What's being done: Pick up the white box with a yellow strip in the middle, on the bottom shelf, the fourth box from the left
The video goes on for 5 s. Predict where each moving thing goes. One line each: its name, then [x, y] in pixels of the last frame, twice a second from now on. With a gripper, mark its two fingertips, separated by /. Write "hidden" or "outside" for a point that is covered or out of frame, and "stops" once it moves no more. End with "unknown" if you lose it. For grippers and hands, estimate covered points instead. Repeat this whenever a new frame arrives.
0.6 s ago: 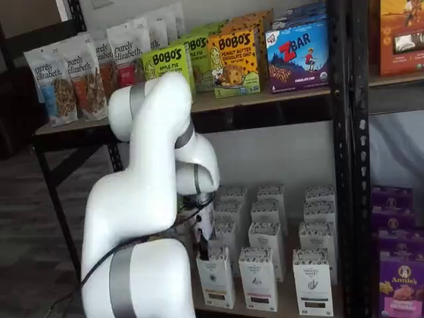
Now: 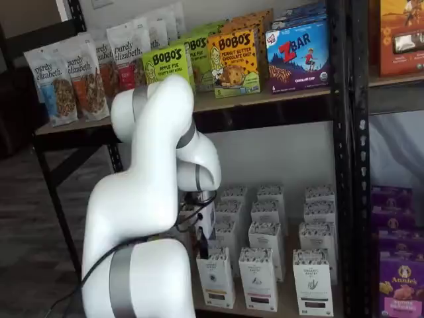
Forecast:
gripper: [204, 252]/[210, 234] [204, 254]/[210, 236] [206, 257]/[212, 239] [210, 262]/[215, 244] [211, 265]/[217, 247] [212, 267]/[217, 249] [213, 267]/[217, 252] [212, 267]/[217, 253] [213, 266]/[216, 256] [212, 267]/[215, 257] [207, 269]/[211, 259]

